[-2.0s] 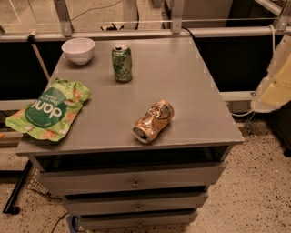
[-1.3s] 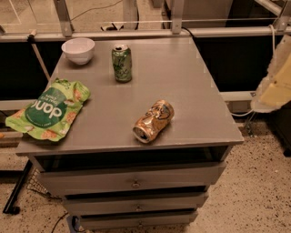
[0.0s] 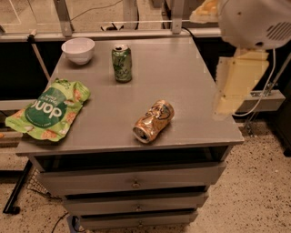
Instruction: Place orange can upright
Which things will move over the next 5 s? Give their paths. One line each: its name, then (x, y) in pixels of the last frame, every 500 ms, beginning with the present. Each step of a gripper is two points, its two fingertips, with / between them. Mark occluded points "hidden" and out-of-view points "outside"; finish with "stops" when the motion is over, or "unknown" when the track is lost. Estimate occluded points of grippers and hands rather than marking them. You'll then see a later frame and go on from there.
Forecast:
robot gripper: (220, 118)/(191, 19) (211, 121)/(178, 32) (203, 122)/(163, 41) (198, 122)/(148, 57) (194, 123)/(134, 71) (191, 128)/(130, 84) (188, 132)/(127, 96) (184, 137)/(126, 102) (181, 141)/(124, 107) (166, 140)/(135, 119) (159, 138)/(136, 123)

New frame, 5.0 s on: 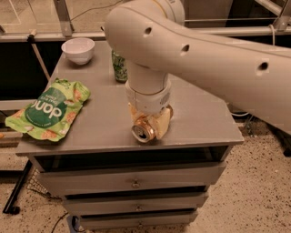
orange can: (153, 122) (151, 112) (154, 105) (166, 94) (172, 91) (172, 87) (167, 81) (163, 80) (158, 84) (159, 83) (161, 86)
robot gripper: (159, 138)/(136, 123) (157, 130)/(135, 112) (158, 123)/(137, 104) (166, 111)/(149, 88) (169, 106)/(156, 82) (168, 102)/(157, 77) (161, 94)/(152, 68) (156, 89)/(152, 67) (150, 90)/(151, 70) (150, 89)/(153, 69) (152, 90)/(156, 72)

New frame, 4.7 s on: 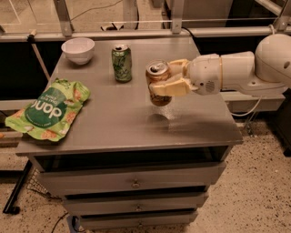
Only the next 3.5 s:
orange can: (159, 83) (161, 87) (163, 91) (164, 94) (162, 95) (161, 97) stops
robot gripper: (150, 88)/(154, 69) (153, 91)/(157, 73) (155, 93)/(161, 77) (156, 95)/(162, 79) (154, 97)/(160, 80) (153, 103)/(161, 78) (163, 108)/(173, 72) (172, 108)/(184, 70)

